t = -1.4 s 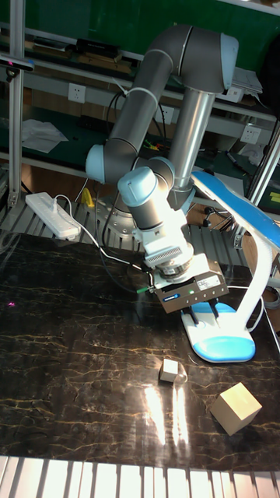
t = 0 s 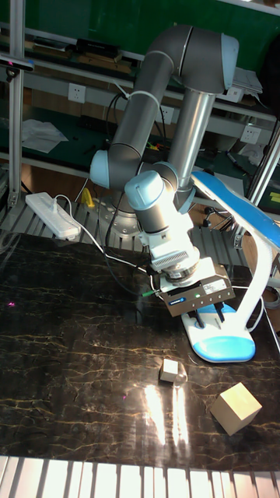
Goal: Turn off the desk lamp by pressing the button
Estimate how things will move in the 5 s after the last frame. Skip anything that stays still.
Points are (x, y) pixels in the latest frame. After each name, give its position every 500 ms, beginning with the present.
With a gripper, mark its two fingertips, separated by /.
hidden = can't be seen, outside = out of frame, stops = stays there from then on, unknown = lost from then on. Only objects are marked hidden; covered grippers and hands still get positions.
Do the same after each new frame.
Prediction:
robot gripper: (203, 327)/(223, 322) (202, 326)/(222, 320) (201, 324)/(220, 318) (199, 321)/(219, 316) (198, 315)/(217, 310) (199, 304)/(213, 300) (186, 300)/(197, 297) (169, 295)/(177, 293) (155, 285)/(162, 285) (143, 273)/(149, 273) (134, 263)/(138, 264)

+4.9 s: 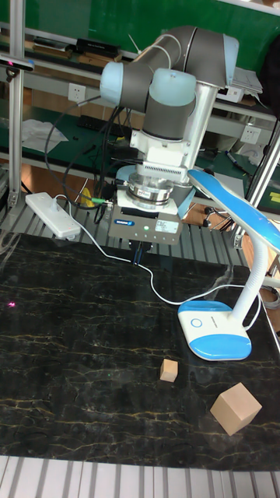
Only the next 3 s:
robot gripper: (134, 263)/(138, 264) (130, 262)/(135, 263) (126, 261)/(130, 262) (122, 263)/(126, 264) (117, 267)/(121, 268) (116, 269)/(120, 269) (118, 269)/(123, 270)

